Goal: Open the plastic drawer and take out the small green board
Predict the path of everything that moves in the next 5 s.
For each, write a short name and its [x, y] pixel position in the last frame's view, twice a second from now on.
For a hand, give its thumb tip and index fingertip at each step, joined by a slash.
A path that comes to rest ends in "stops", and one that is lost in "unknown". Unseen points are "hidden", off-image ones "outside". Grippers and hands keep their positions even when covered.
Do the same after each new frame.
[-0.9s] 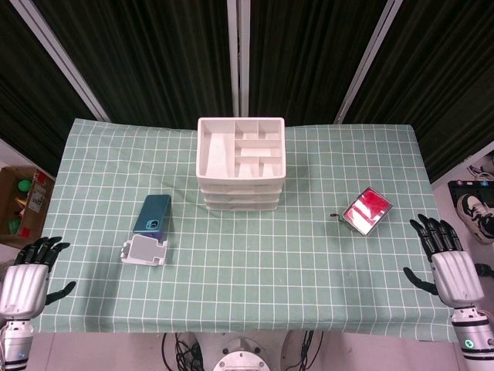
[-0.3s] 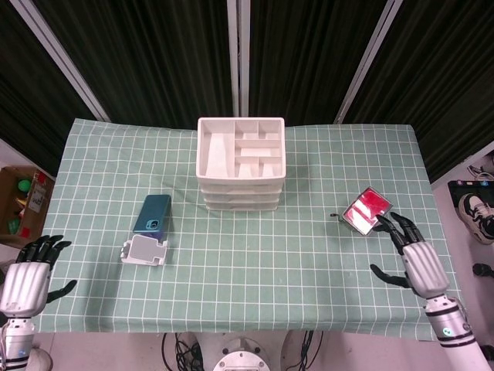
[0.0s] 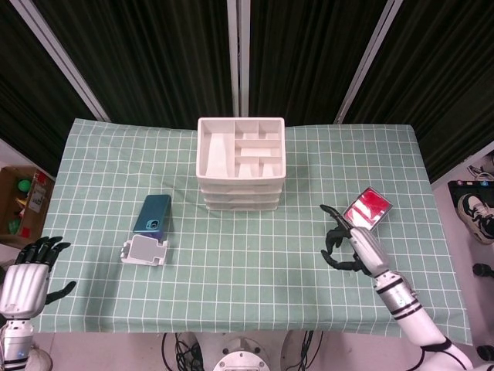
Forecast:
clear plastic drawer: [241, 188] [241, 188] [241, 188] [241, 188] [238, 188] [238, 192] [239, 195] [239, 195] [239, 195] [238, 199] [238, 207]
left robot hand: [75, 282]/[70, 244] [71, 282]/[66, 244] [69, 282]/[63, 244] stops
right robot hand: [322, 250]/[320, 206] [271, 239]/[265, 196] [248, 232]/[239, 191] [241, 228]/[230, 190] [238, 227]/[226, 190] [239, 233]/[226, 198] [249, 246]/[237, 205] [269, 249]/[253, 203] [270, 233]/[253, 190] [268, 237]/[251, 209] [271, 253]/[251, 227]

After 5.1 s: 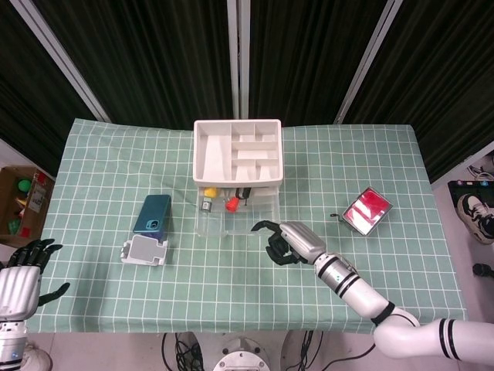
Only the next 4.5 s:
small green board: [243, 192] [243, 192] [243, 192] hidden hidden hidden hidden [256, 225] [267, 259] [261, 269]
left robot hand: [69, 284]/[63, 246] [66, 284]/[58, 247] [62, 286]/[52, 249] [60, 287]/[51, 250] [59, 288]/[49, 251] [58, 288]/[47, 251] [57, 288]/[46, 251] [61, 286]/[51, 249] [65, 286]/[56, 248] [66, 287]/[57, 249]
right robot hand: [272, 257]/[252, 230] [280, 250]/[260, 209] [254, 221]/[234, 199] [237, 209]/[229, 194] [231, 204]/[229, 191] [231, 202]/[230, 192] [233, 203]/[234, 192] [248, 231]/[251, 218] [260, 263]/[255, 253] [256, 271]/[234, 264]

